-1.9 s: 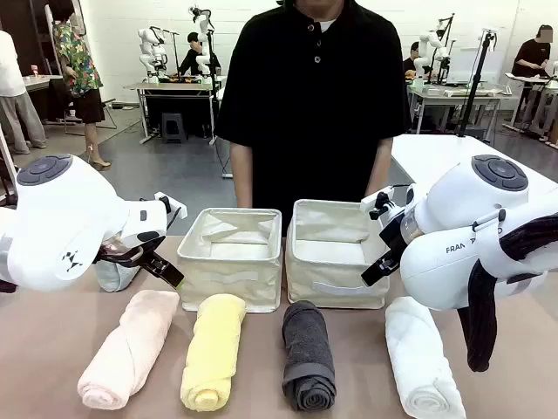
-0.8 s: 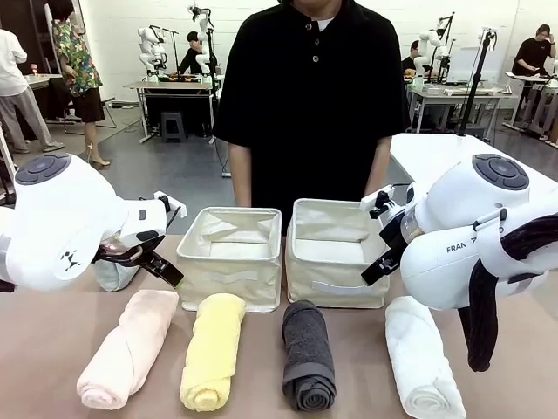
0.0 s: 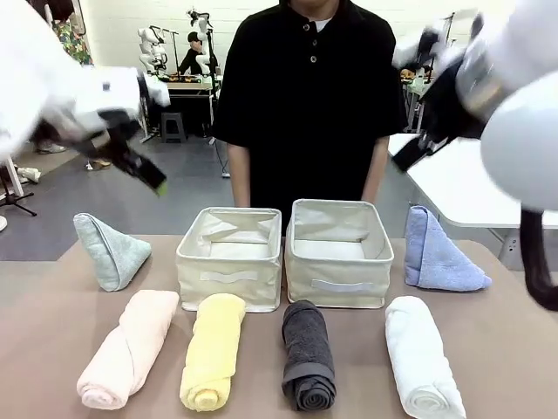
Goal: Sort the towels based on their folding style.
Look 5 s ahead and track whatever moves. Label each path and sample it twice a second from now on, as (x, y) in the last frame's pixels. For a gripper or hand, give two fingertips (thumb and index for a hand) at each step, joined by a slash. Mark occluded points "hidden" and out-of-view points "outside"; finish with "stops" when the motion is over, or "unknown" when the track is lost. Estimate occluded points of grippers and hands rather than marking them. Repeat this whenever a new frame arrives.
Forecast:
pink rolled towel: (129, 348) (129, 348) (129, 348) (129, 348) (129, 348) (129, 348) (129, 348) (129, 348) (127, 343) (171, 236) (324, 196)
hand on the left: outside outside outside outside outside outside (262, 177)/(263, 188) (171, 297)/(128, 308) (158, 326)/(101, 337) (197, 223)/(144, 229) (312, 185)/(330, 196)
robot's left gripper: (162, 185)/(129, 163) (157, 158)/(121, 134) (141, 149)/(117, 136) (9, 82)/(13, 90) outside outside outside outside outside outside (60, 206)/(25, 198)
robot's right gripper: (444, 133)/(401, 160) (453, 118)/(407, 146) (480, 134)/(452, 146) outside outside outside outside stops

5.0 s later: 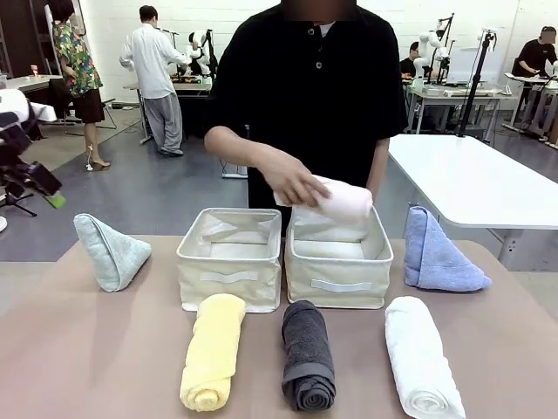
pink rolled towel: (324, 196) (337, 229) (334, 241) stops
mint green triangle-folded towel: (112, 253) (112, 253) (112, 253) (112, 253) (112, 254) (113, 254) (114, 255) (107, 233) (84, 172) (83, 166) (119, 189)
hand on the left: (312, 185)/(330, 196) (338, 222)/(353, 232) (328, 239)/(344, 251) (277, 218)/(278, 231) outside outside outside outside outside outside outside
hand on the right: outside outside outside outside outside outside outside outside outside (321, 194)/(322, 207) (276, 315)/(304, 350)
robot's left gripper: (60, 206)/(25, 198) (100, 221)/(66, 211) (105, 230)/(71, 219) (105, 233)/(71, 222) (113, 245)/(80, 236) (100, 241)/(96, 240) (102, 242)/(93, 239) (95, 225)/(89, 222) (60, 141)/(52, 138) (60, 138)/(52, 135) (94, 161)/(90, 159)

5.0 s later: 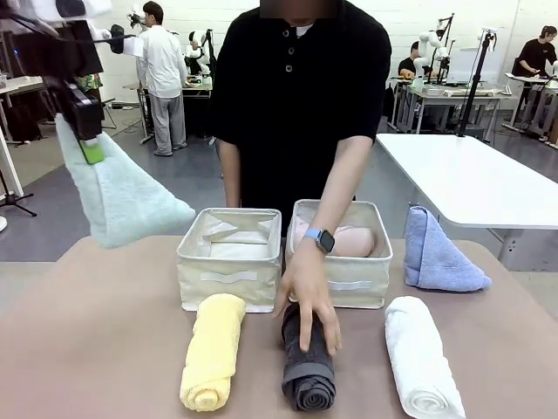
dark grey rolled towel: (309, 356) (313, 336) (323, 246) (336, 239) (337, 249) (337, 255) stops
mint green triangle-folded towel: (119, 189) (69, 203) (88, 197) (160, 184) (203, 192) (216, 212) (219, 233) (228, 244) (223, 253) (218, 257) (216, 256)
hand on the right: (276, 315)/(304, 350) (292, 310)/(316, 344) (323, 220)/(345, 250) (340, 219)/(331, 242) (339, 231)/(328, 251) (339, 205)/(331, 219) outside outside outside outside outside
robot's left gripper: (94, 161)/(90, 159) (40, 170)/(41, 168) (50, 166)/(49, 164) (130, 154)/(133, 148) (192, 166)/(193, 161) (200, 184)/(202, 180) (197, 203)/(199, 200) (216, 212)/(218, 208) (209, 232)/(211, 228) (200, 248)/(211, 233) (200, 245)/(211, 229)

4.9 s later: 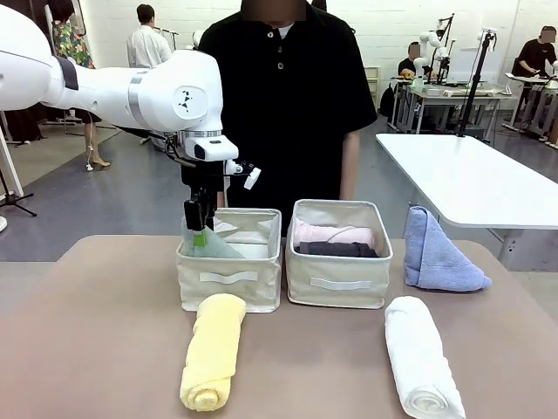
yellow rolled towel: (213, 352) (213, 352) (213, 352) (213, 352) (213, 353) (247, 286) (306, 233) (333, 244) (335, 261) stops
hand on the left: outside outside (290, 169)/(292, 183) (274, 221)/(262, 239) (248, 306)/(213, 331) (258, 267)/(225, 297) (314, 218)/(317, 239) (349, 234)/(369, 248) (345, 251)/(366, 261) (348, 234)/(346, 253) outside
robot's left gripper: (200, 245)/(211, 228) (200, 243)/(212, 226) (140, 177)/(158, 161) outside/(1, 129) outside/(6, 129) outside/(12, 112) outside outside stops
robot's right gripper: outside outside outside outside outside outside outside outside outside (500, 159)/(490, 184) (505, 151)/(494, 175)

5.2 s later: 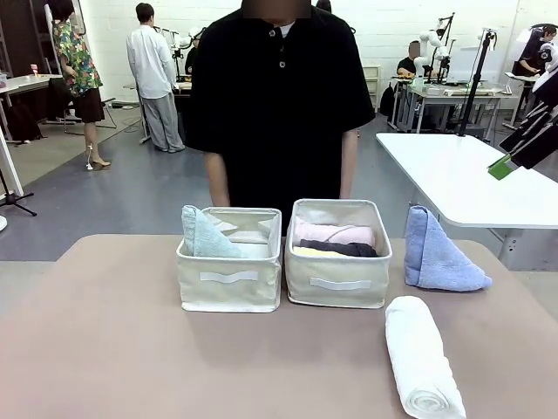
white rolled towel: (422, 361) (422, 361) (422, 361) (422, 361) (422, 361) (422, 361) (421, 341) (379, 274) (336, 212) (335, 218) (335, 223)
hand on the right: outside outside outside outside (372, 289)/(403, 311) (383, 324)/(428, 352) (394, 311)/(434, 332) (369, 251)/(381, 266) (339, 196)/(327, 207) (325, 197)/(325, 206) (314, 197)/(324, 206)
robot's right gripper: (504, 150)/(493, 174) (454, 180)/(454, 202) (434, 173)/(439, 194) (424, 191)/(432, 211) (468, 179)/(468, 204) (468, 179)/(468, 204) (507, 166)/(501, 194) (466, 186)/(465, 212) (469, 178)/(469, 203) (457, 178)/(461, 202) (430, 184)/(439, 203)

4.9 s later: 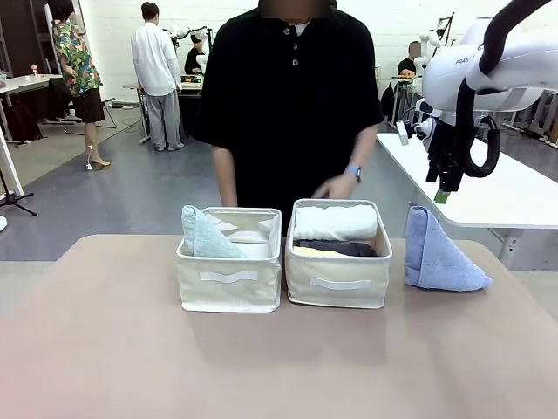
blue triangle-folded towel: (440, 256) (440, 256) (440, 256) (440, 256) (446, 248) (451, 240) (476, 167) (480, 137) (418, 136) (344, 155) (269, 179)
robot's right gripper: (432, 182)/(439, 202) (425, 202)/(435, 218) (422, 219)/(430, 233) (421, 236)/(424, 241) (423, 234)/(423, 234) (425, 227)/(426, 230) (456, 134)/(455, 137) (459, 98)/(457, 100) (412, 102)/(411, 104) (258, 152)/(257, 155) (231, 155)/(230, 158)

